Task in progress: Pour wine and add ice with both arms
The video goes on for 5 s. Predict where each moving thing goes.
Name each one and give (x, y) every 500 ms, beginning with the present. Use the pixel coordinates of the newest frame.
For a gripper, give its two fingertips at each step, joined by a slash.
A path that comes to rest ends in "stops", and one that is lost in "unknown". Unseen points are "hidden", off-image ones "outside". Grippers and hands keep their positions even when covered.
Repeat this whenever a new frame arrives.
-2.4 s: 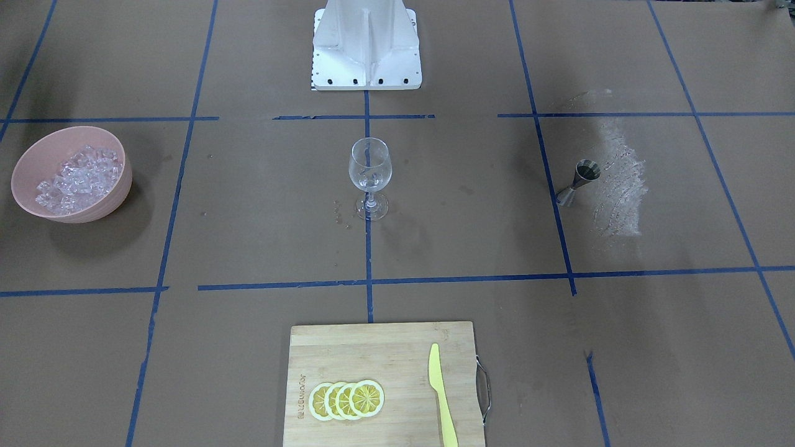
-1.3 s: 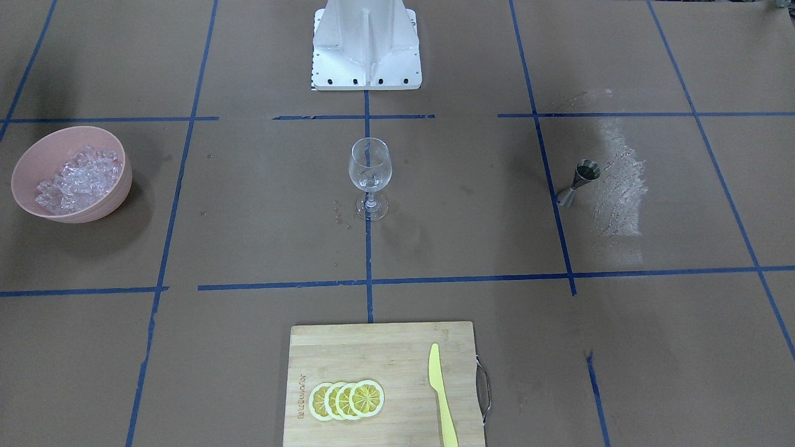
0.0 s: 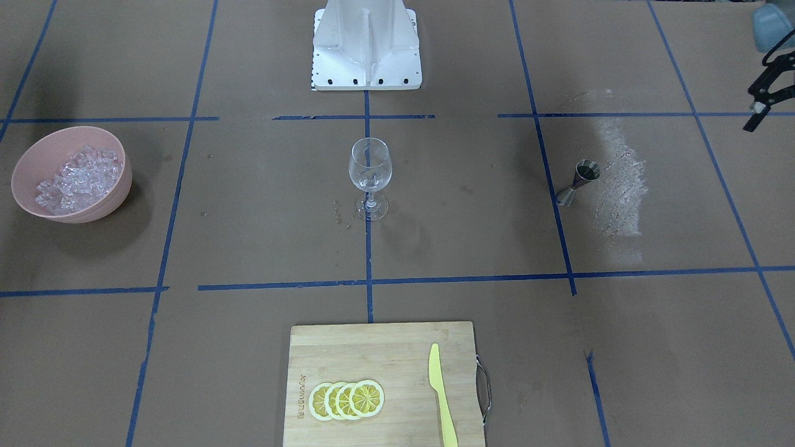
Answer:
robot's left gripper: outside/(746, 133) (706, 167)/(654, 147) (658, 163)/(610, 152) (632, 170)/(587, 165) (614, 177)/(570, 174) (600, 185)/(560, 183) (597, 188)/(562, 185) (591, 190)/(565, 188) (585, 193)/(560, 191) (583, 193)/(561, 192) (580, 193)/(571, 192)

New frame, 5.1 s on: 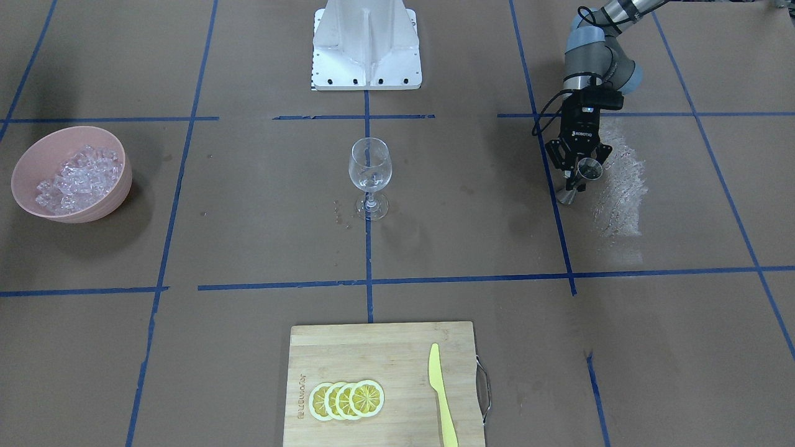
steel jigger: (579, 180) (573, 171) (562, 165) (537, 163) (512, 161) (491, 161) (472, 161) (453, 162) (438, 162) (425, 161) (415, 157)
robot's left gripper: (580, 192)/(571, 191) (580, 189)/(571, 188) (562, 174)/(552, 172) (535, 169)/(525, 166) (510, 175)/(499, 171) (497, 176)/(487, 172) (492, 174)/(482, 171) (462, 178)/(452, 175) (441, 178)/(432, 175) (438, 177)/(429, 176) (421, 171)/(413, 171)

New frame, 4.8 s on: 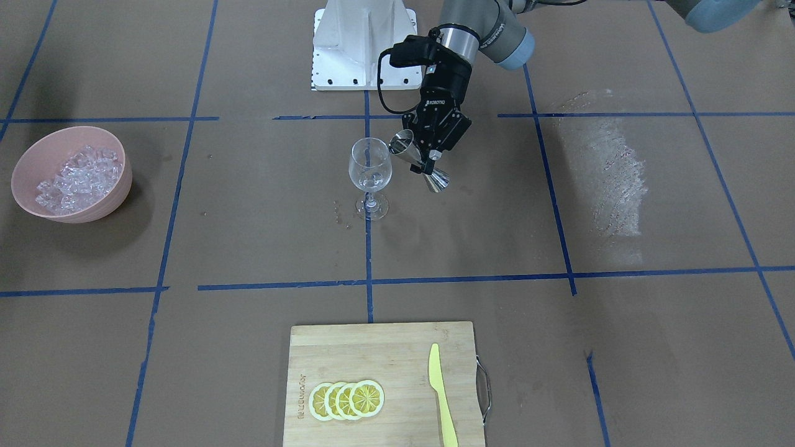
steel jigger: (417, 160) (412, 152) (412, 150) (412, 148) (413, 146) (414, 144) (413, 141) (409, 139) (410, 141) (440, 147) (498, 159)
robot's left gripper: (426, 174)/(418, 173) (418, 163)/(412, 164) (416, 159)/(411, 161) (418, 158)/(414, 160) (416, 157)/(414, 160) (417, 153)/(417, 157) (416, 151)/(417, 155) (413, 148)/(412, 153) (417, 152)/(413, 156) (418, 161)/(411, 162) (481, 181)/(471, 180)

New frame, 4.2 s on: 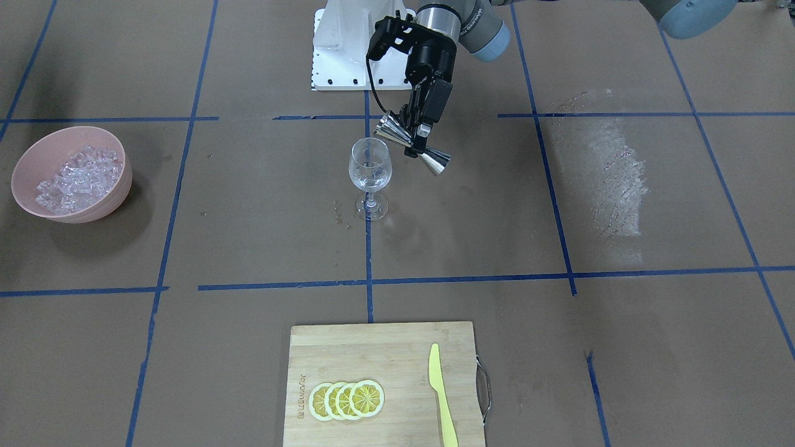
steel jigger: (411, 142) (469, 153) (527, 164) (579, 176) (601, 190) (594, 187) (587, 185) (583, 183) stops
robot's left gripper: (417, 153)/(412, 157) (441, 172)/(432, 171) (518, 186)/(506, 184) (584, 192)/(573, 190) (598, 202)/(588, 200) (586, 199)/(577, 197) (585, 197)/(576, 195) (580, 194)/(569, 192) (595, 192)/(562, 184) (616, 180)/(574, 172) (620, 173)/(576, 162)

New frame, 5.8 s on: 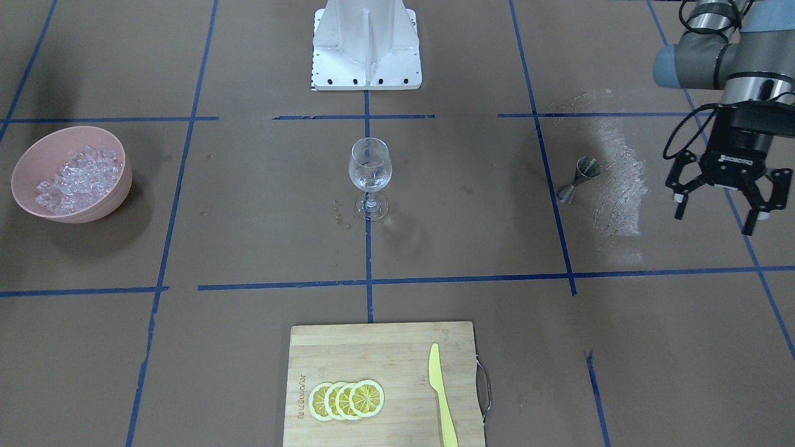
robot's left gripper: (746, 235)/(682, 221) outside outside outside outside outside stops
robot's right gripper: outside outside outside outside outside (44, 145)/outside (76, 164)/(32, 172) (80, 174)/(43, 180) (91, 172)/(57, 178) (89, 175)/(70, 178) (86, 169)/(73, 172)

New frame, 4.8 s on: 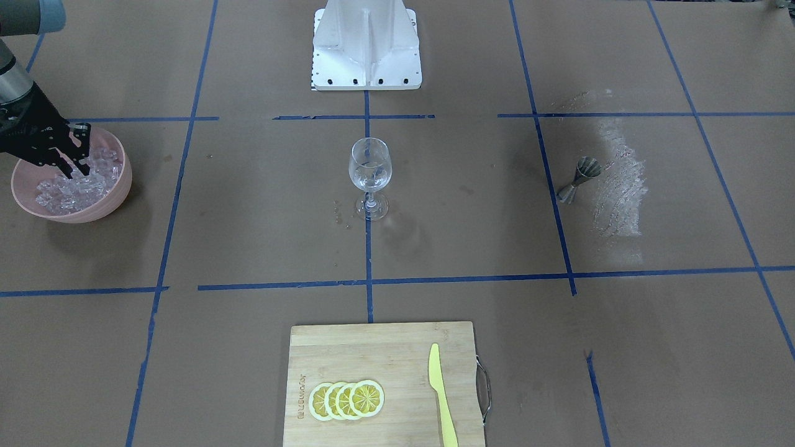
clear ice cube: (78, 175) (100, 162) (181, 149) (266, 143) (305, 144) (344, 145) (370, 150) (370, 164) (370, 178) stops
robot's right gripper: (86, 174)/(74, 176) (96, 157)/(83, 160) (180, 146)/(166, 150) (308, 140)/(294, 141) (377, 145)/(364, 145) (382, 149)/(368, 149) (382, 145)/(363, 145) (389, 129)/(336, 130) (285, 150)/(225, 158) (44, 162)/outside outside

